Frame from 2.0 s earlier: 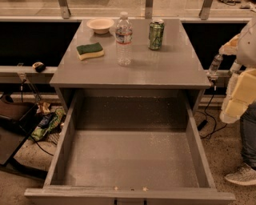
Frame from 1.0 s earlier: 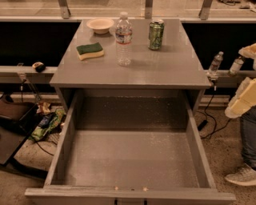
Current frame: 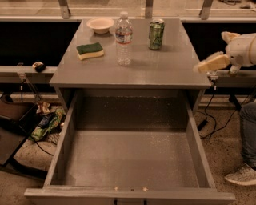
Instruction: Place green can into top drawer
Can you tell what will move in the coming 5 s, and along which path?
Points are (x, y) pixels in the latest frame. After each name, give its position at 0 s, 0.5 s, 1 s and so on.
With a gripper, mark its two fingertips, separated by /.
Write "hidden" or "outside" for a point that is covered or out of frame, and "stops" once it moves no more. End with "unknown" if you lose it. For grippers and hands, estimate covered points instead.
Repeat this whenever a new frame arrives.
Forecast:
green soda can: (156, 35) (156, 35) (156, 35) (156, 35) (156, 35) (156, 35) (156, 35) (156, 35) (156, 34) (168, 23) (191, 0)
robot gripper with cream fingers: (194, 70)/(222, 34) (193, 62)/(222, 28) (192, 54)/(221, 21) (179, 43)/(208, 16) (159, 34)/(189, 14) (149, 35)/(177, 20) (141, 37)/(162, 26) (144, 35)/(159, 27) (146, 34)/(155, 27) (158, 23)/(168, 17) (181, 0)/(193, 0)

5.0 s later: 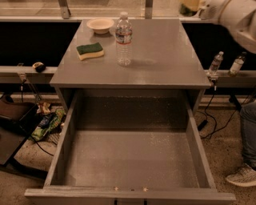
green soda can: (191, 0) (194, 15) (187, 64) (174, 99) (165, 104) (145, 110) (127, 117) (109, 123) (90, 129) (89, 131) (87, 133)
robot gripper with cream fingers: (181, 0)/(193, 0) (181, 17)/(194, 11) (173, 67)/(185, 54) (162, 101)/(173, 89) (154, 107)/(163, 96) (134, 114)/(142, 101) (115, 122)/(123, 106) (97, 129)/(104, 112) (78, 135)/(85, 117) (77, 138)/(83, 119) (75, 140)/(80, 121)

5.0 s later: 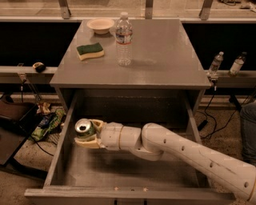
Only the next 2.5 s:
green soda can: (87, 133) (86, 134) (90, 136) (94, 138) stops
robot gripper with cream fingers: (75, 140)/(80, 121) (74, 142)/(81, 121) (74, 151)/(87, 116) (75, 158)/(93, 109) (89, 159)/(105, 108) (103, 161)/(116, 109)

